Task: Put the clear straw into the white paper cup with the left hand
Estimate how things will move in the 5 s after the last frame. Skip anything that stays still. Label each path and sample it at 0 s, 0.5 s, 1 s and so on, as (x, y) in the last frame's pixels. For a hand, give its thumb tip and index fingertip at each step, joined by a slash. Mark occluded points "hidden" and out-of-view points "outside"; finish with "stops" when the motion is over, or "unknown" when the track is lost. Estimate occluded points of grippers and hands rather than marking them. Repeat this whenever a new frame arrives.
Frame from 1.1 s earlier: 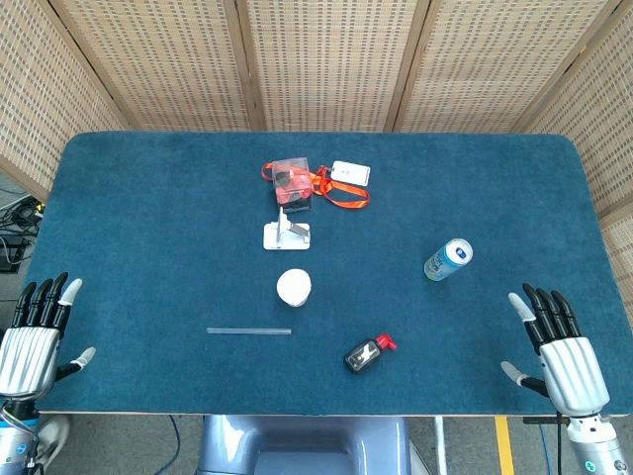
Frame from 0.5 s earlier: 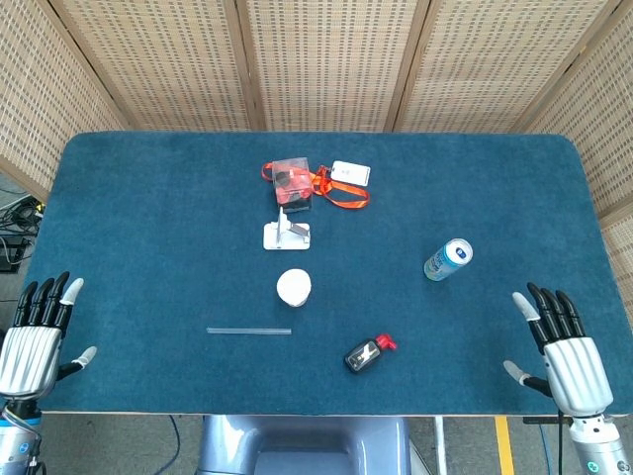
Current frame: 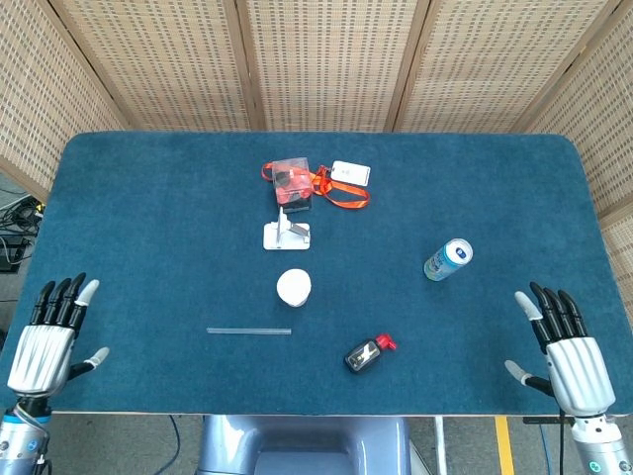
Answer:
clear straw: (249, 332) (249, 332) (249, 332) (249, 332) (249, 332) (249, 332) (250, 335) (251, 336) (250, 333) (253, 313) (274, 282)
left robot hand: (107, 349)/(97, 281) (157, 342)/(160, 311) (189, 334)/(193, 315) (211, 331)/(215, 315) (221, 332)/(224, 319) (225, 333)/(229, 321) (226, 336)/(230, 323) (227, 335)/(230, 327) (226, 331)/(228, 326) (233, 314)/(235, 309) (259, 289)/(261, 282)
right robot hand: (506, 361)/(516, 293) (507, 362)/(519, 293) (509, 362)/(522, 292) (511, 361)/(525, 291) (511, 361)/(526, 291) (510, 362)/(524, 292) (510, 362)/(524, 292) (510, 362)/(524, 292) (510, 362)/(525, 291) (512, 361)/(527, 290) (515, 358)/(532, 286)

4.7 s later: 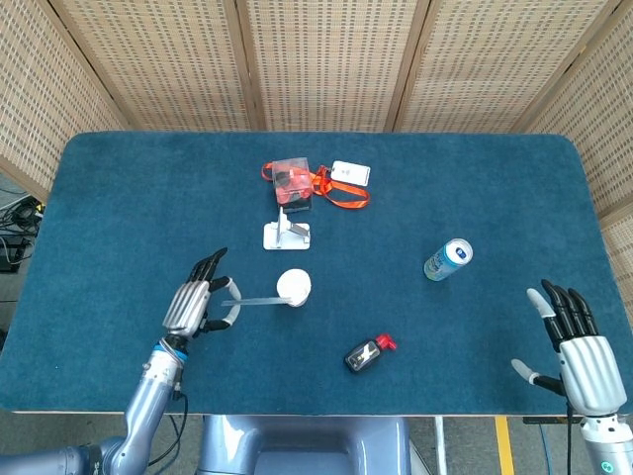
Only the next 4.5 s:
clear straw: (255, 302) (286, 268) (301, 272) (303, 276) (308, 276) (310, 282) stops
left robot hand: (238, 305)/(239, 299) (272, 279)/(275, 271) (288, 281)/(289, 275) (291, 285)/(292, 279) (290, 288)/(294, 274) (288, 292)/(292, 254) (284, 283)/(286, 241) (283, 272)/(285, 230) (219, 280)/(212, 224) (154, 289)/(139, 221)

